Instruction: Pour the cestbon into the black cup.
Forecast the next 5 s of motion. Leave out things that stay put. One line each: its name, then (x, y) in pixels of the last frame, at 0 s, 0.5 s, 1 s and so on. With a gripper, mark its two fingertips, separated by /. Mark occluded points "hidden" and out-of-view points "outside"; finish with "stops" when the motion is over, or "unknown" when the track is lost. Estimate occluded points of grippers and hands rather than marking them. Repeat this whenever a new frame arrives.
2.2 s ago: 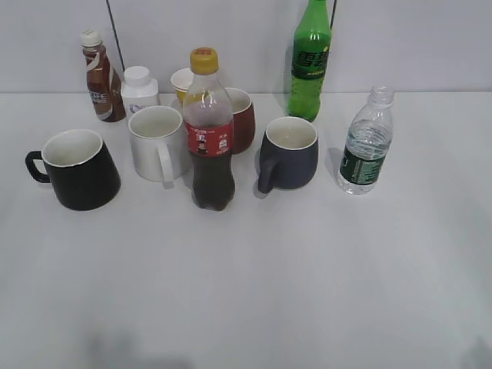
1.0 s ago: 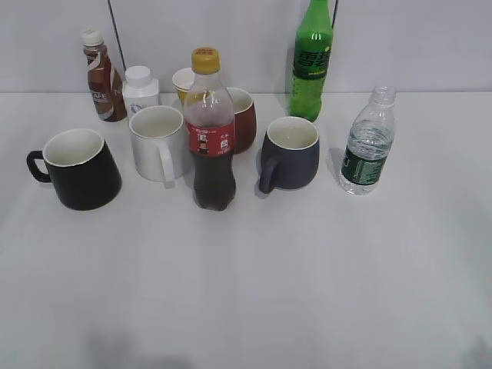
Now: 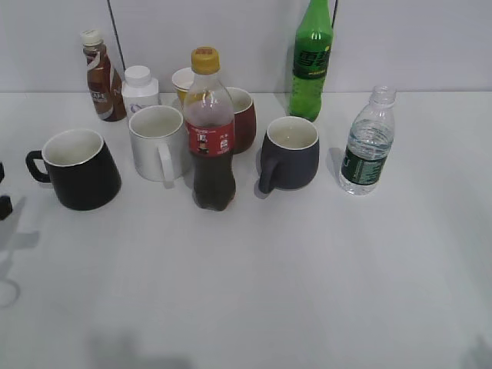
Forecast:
black mug: (78, 169) (79, 168) (80, 166) (74, 171) (64, 177) (63, 171) (77, 146) (98, 149) (138, 191) (179, 225) (205, 231)
clear water bottle with green label: (367, 144) (367, 144) (367, 144) (367, 144) (367, 144) (368, 144) (369, 144) (372, 144) (349, 136) (312, 131) (294, 133)
robot's left gripper: outside (11, 169)/(32, 174) (27, 153)/(46, 159) (41, 155)/(44, 156) (22, 152)/(26, 153) outside/(3, 143) (6, 99)/(10, 100) (45, 117)/(49, 119) (95, 156)/(99, 158) (145, 194)/(149, 196) (167, 182)/(171, 185)
robot's right gripper: outside outside outside outside outside (418, 117)/(461, 107) (364, 181)/(404, 170) (348, 146)/(377, 140) (336, 148)/(364, 131) (288, 154)/(308, 120) (288, 144)/(300, 106)

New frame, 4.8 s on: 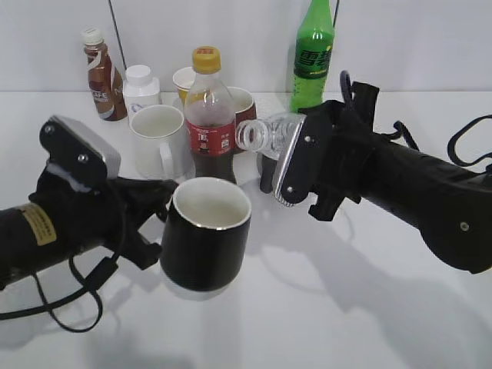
black mug: (203, 234) (208, 226) (213, 222) (218, 225) (162, 174) (84, 136) (86, 138) (94, 147) (94, 152) stops
clear water bottle with green label: (296, 136) (291, 126) (288, 119) (288, 118) (332, 108) (405, 92) (397, 112) (388, 133) (385, 140) (379, 145) (378, 146)
robot's left gripper: (163, 190)/(167, 192) (170, 182)/(173, 184) (172, 178)/(176, 180) (178, 181)/(181, 183) (117, 143)/(121, 145) outside (23, 113)/(27, 113) (50, 136)/(54, 136) (47, 146)/(53, 147) (40, 162)/(53, 163) (15, 143)/(31, 144)
robot's right gripper: (290, 149)/(304, 112) (285, 136)/(293, 98) (287, 123)/(290, 85) (281, 126)/(294, 87) (307, 109)/(339, 84) (396, 90)/(430, 82) (371, 119)/(402, 113) (363, 138)/(391, 133) (361, 146)/(389, 141) (352, 153)/(384, 144) (365, 96)/(406, 86)

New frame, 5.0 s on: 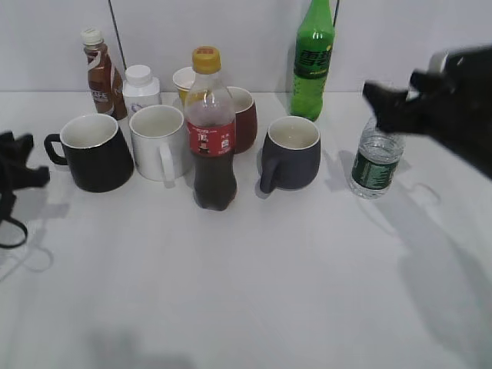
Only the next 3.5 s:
robot's left gripper: (10, 136)/(27, 137) outside outside stops
robot's right gripper: (369, 82)/(412, 72) outside outside stops

